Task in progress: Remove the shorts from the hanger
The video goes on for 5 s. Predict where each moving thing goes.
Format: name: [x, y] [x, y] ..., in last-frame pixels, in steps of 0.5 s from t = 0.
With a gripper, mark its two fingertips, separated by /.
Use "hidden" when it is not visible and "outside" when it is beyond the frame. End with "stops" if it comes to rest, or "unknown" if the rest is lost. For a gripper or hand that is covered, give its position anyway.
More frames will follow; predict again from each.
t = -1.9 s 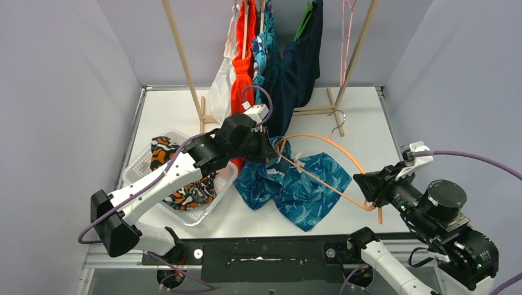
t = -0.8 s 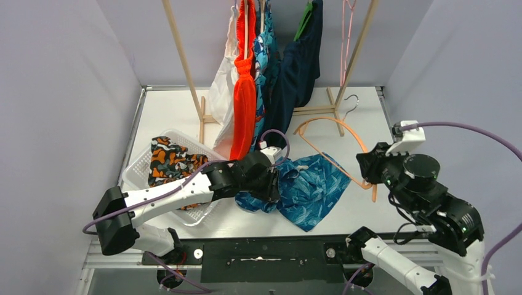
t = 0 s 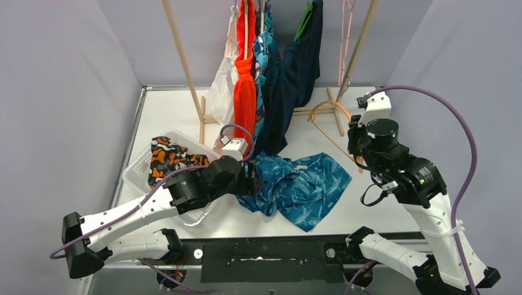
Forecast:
orange hanger: [337, 128] [331, 143] [329, 135] [331, 94] [337, 55] [343, 27] [343, 20] [345, 24] [344, 30] stops
robot's right gripper: [352, 131]/[354, 131] [350, 152]/[352, 152] [340, 135]/[343, 135] [344, 101]/[347, 100] [348, 70]/[351, 70] [354, 46]/[357, 46] [358, 36]/[361, 36] [359, 37]/[361, 37] [352, 40]/[360, 38] [347, 67]/[377, 62] [343, 118]/[369, 117]

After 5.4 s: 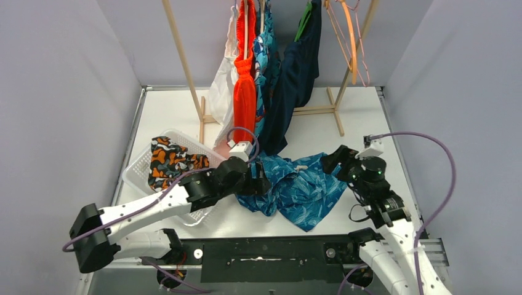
blue patterned shorts: [295, 188] [294, 188] [294, 191] [281, 179] [275, 202] [280, 212] [287, 215] [273, 183] [235, 173] [209, 169] [178, 161]
robot's left gripper: [252, 183]/[269, 185] [278, 175]/[297, 181] [276, 189]/[286, 193] [274, 183]/[276, 184] [276, 185]/[278, 186] [278, 199]/[292, 207] [290, 209]/[292, 210] [273, 169]/[275, 169] [236, 162]/[237, 162] [191, 154]/[193, 153] [157, 136]/[159, 135]
robot's right gripper: [323, 158]/[340, 163] [320, 170]/[338, 182] [335, 171]/[351, 186] [334, 171]/[351, 187] [335, 169]/[351, 184] [336, 164]/[353, 179] [336, 165]/[352, 181] stops

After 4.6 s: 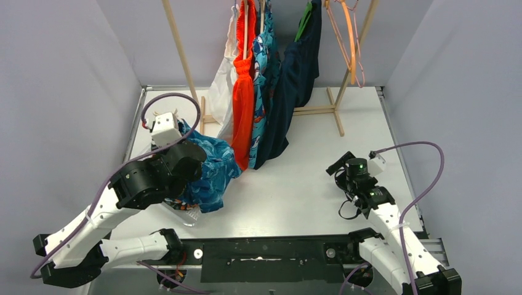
blue patterned shorts: [204, 167] [169, 159] [171, 168] [172, 172] [170, 173] [167, 174] [165, 175] stops
robot's left gripper: [187, 150]/[189, 149] [144, 136]/[147, 135] [149, 146]/[151, 145] [155, 170]/[156, 169] [153, 180]/[159, 172] [134, 146]/[147, 133] [176, 167]/[182, 160] [162, 159]/[172, 150] [176, 154]/[193, 149] [172, 160]/[191, 155] [168, 159]/[188, 153]
robot's right gripper: [332, 168]/[347, 184] [336, 167]/[352, 183] [337, 167]/[355, 182] [337, 167]/[355, 182] [338, 164]/[356, 179] [338, 163]/[356, 178] [334, 162]/[353, 176] [324, 150]/[344, 157] [316, 147]/[334, 149] [304, 149]/[322, 148] [280, 154]/[302, 148]

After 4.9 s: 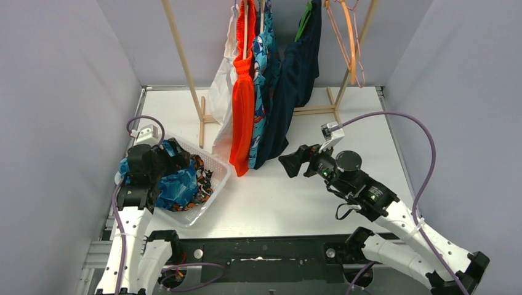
navy shorts: [288, 86] [288, 86] [288, 86] [288, 86] [288, 86] [289, 87] [291, 88] [302, 87] [312, 86] [313, 82] [315, 78]
green hanger: [303, 22] [303, 22] [303, 22] [303, 22] [304, 22] [305, 22] [306, 22] [311, 25] [316, 28] [315, 26] [314, 23]
robot's right gripper: [281, 156]/[302, 150] [288, 131]/[314, 129] [296, 96]/[323, 99] [295, 84]/[322, 86] [292, 55]/[318, 57] [284, 47]/[310, 48] [297, 47]/[309, 48] [321, 54]/[325, 54] [328, 52]/[332, 51] [327, 47]/[330, 47] [327, 37]/[344, 36]

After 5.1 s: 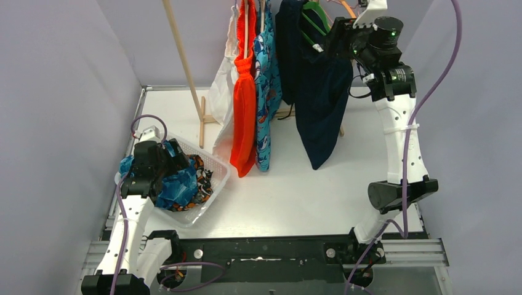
navy shorts: [315, 77] [310, 76] [306, 75] [301, 71] [306, 82] [311, 122] [307, 152] [306, 164] [309, 178] [305, 192] [295, 195]
green hanger: [314, 23] [311, 22] [309, 20] [307, 17] [313, 32] [318, 87] [311, 138] [305, 148] [303, 151] [292, 163] [276, 159]
robot's left gripper: [167, 165]/[186, 157] [167, 165]/[186, 158] [167, 165]/[186, 158] [167, 165]/[186, 157] [166, 165]/[186, 157] [165, 163]/[185, 156] [170, 162]/[189, 155] [209, 162]/[223, 160] [230, 158]/[244, 160] [228, 151]/[241, 153] [237, 150]/[250, 152]
robot's right gripper: [324, 39]/[342, 38] [327, 47]/[334, 46] [317, 47]/[320, 46] [317, 42]/[319, 41] [322, 51]/[325, 51] [334, 115]/[337, 114] [323, 167]/[326, 167] [311, 175]/[313, 175] [336, 163]/[339, 162] [318, 185]/[319, 184] [296, 166]/[297, 165]

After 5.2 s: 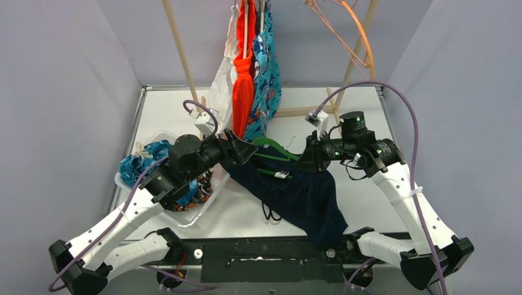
robot's left gripper: [243, 144]/[256, 146] [258, 130]/[270, 132] [266, 132]/[271, 133] [270, 132]/[270, 132] [271, 129]/[271, 129] [269, 127]/[269, 127] [267, 126]/[267, 126] [262, 128]/[262, 128] [262, 127]/[262, 127] [262, 127]/[262, 127] [255, 126]/[255, 126]
robot's right gripper: [295, 166]/[296, 165] [295, 167]/[296, 165] [296, 168]/[297, 167] [297, 168]/[298, 166] [301, 166]/[310, 158] [308, 157]/[321, 148] [307, 157]/[311, 155] [307, 154]/[308, 154] [300, 153]/[311, 147] [304, 148]/[306, 147] [323, 142]/[325, 141]

